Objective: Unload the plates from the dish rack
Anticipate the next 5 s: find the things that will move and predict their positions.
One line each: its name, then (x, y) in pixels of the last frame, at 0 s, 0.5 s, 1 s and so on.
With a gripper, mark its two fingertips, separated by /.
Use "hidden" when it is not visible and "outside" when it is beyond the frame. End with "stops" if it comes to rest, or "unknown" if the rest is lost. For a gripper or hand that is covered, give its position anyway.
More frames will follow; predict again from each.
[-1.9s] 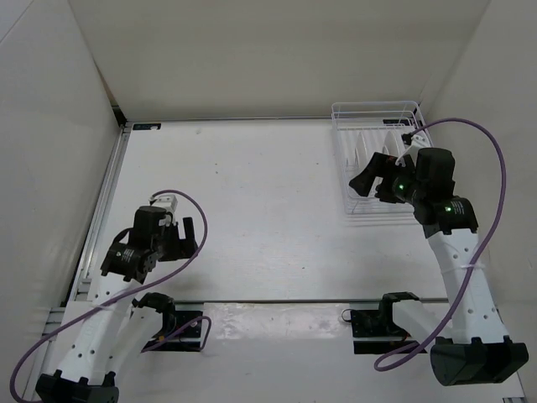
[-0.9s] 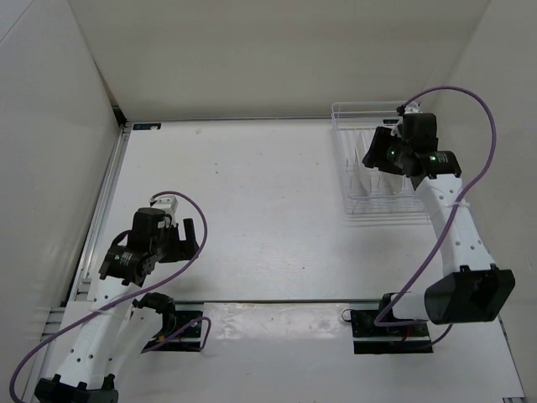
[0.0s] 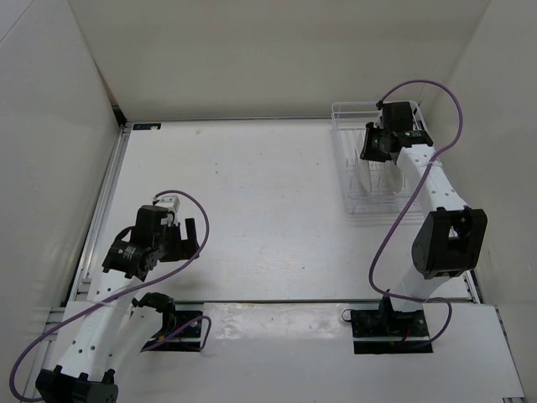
green and red rimmed plate: (362, 164) (362, 164) (362, 164) (362, 164) (365, 162) (380, 151) (357, 149) (319, 179) (309, 195) (303, 204) (298, 207)
robot's right gripper: (362, 156)/(367, 156) (365, 142)/(366, 142) (360, 150)/(364, 150) (362, 152)/(362, 152) (364, 149)/(365, 149) (375, 132)/(375, 132) (356, 131)/(356, 131) (305, 168)/(305, 168) (289, 188)/(289, 188) (278, 200)/(280, 199) (265, 211)/(270, 210)

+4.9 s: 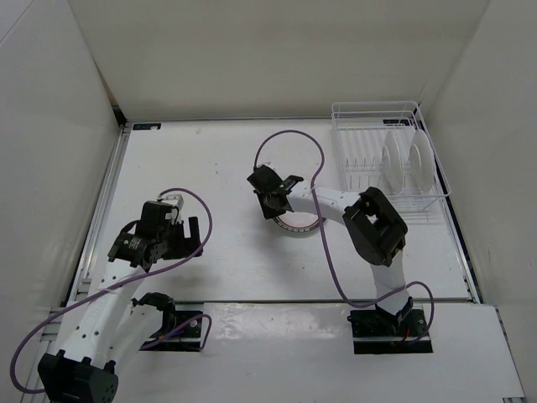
robot's right gripper: (269, 214)/(272, 213) (269, 176)/(295, 167) (371, 111)/(401, 117) (376, 148)/(398, 154) (378, 140)/(402, 148) (381, 149)/(401, 155) (393, 157)/(398, 158) (395, 156)/(400, 157) (400, 154)/(400, 154) (401, 152)/(401, 152) (390, 173)/(392, 173)

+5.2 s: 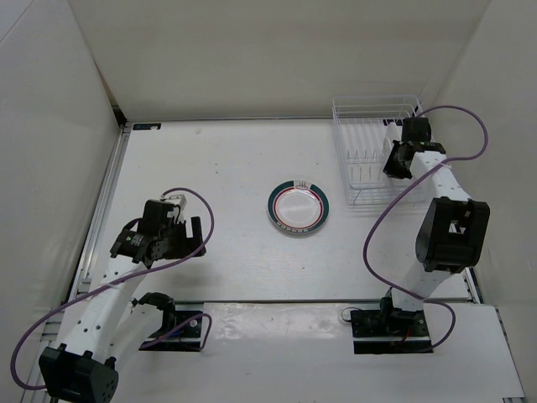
white plate with thin dark rim: (393, 153) (393, 153) (393, 153) (388, 152) (389, 154) (389, 154) (397, 135) (307, 147) (260, 177) (238, 198) (232, 203)
robot's left gripper: (177, 252)/(204, 250) (177, 252)/(205, 250) (177, 252)/(205, 250) (177, 252)/(205, 250) (177, 252)/(205, 250) (177, 252)/(205, 250) (177, 252)/(205, 250) (175, 250)/(202, 248) (164, 246)/(193, 243) stops
robot's right gripper: (390, 175)/(390, 175) (390, 164)/(400, 168) (395, 143)/(408, 148) (388, 146)/(388, 146) (388, 150)/(388, 150) (388, 149)/(388, 149) (397, 125)/(397, 125) (306, 138)/(306, 138) (240, 191)/(240, 191) (225, 202)/(225, 201) (216, 216)/(220, 212)

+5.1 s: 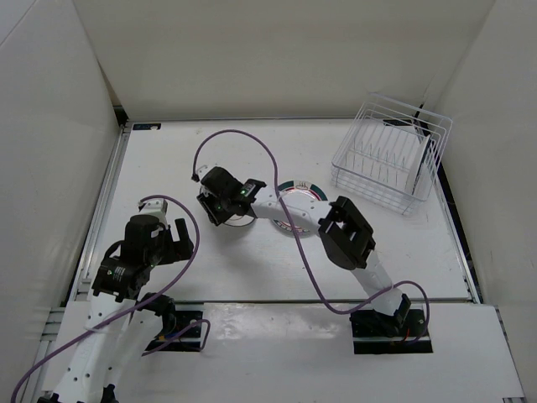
green and red rimmed plate: (418, 165) (418, 165) (418, 165) (418, 165) hidden (419, 165) (409, 163) (408, 160) (421, 137) (340, 149) (318, 185)
robot's right gripper: (212, 221)/(218, 216) (208, 235)/(216, 229) (230, 183)/(254, 170) (356, 132)/(384, 136) (393, 159)/(418, 169) (412, 151)/(430, 162) (410, 152)/(411, 153) (406, 150)/(407, 150) (420, 122)/(420, 122) (335, 140)/(335, 140) (306, 181)/(306, 181)

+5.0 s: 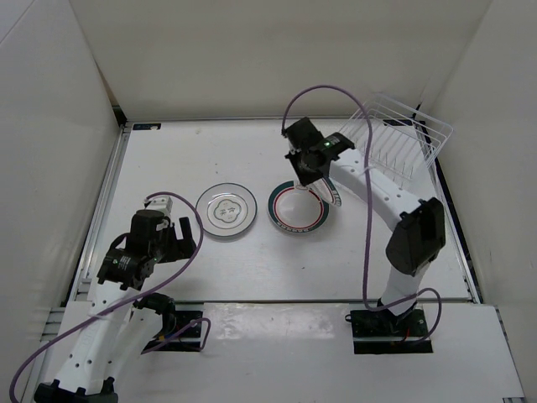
green and red rimmed plate: (298, 207) (294, 210) (286, 208) (288, 212) stops
green and red rimmed plate: (319, 185) (310, 192) (300, 193) (295, 181) (294, 207) (286, 211) stops
robot's right gripper: (307, 180)/(307, 180) (292, 189)/(292, 189) (282, 195)/(282, 195) (276, 190)/(276, 190) (278, 217)/(278, 217) (260, 223)/(277, 205) (304, 193)/(331, 182) (384, 185)/(408, 201) (392, 199)/(407, 214) (398, 204)/(398, 204) (395, 203)/(416, 218)

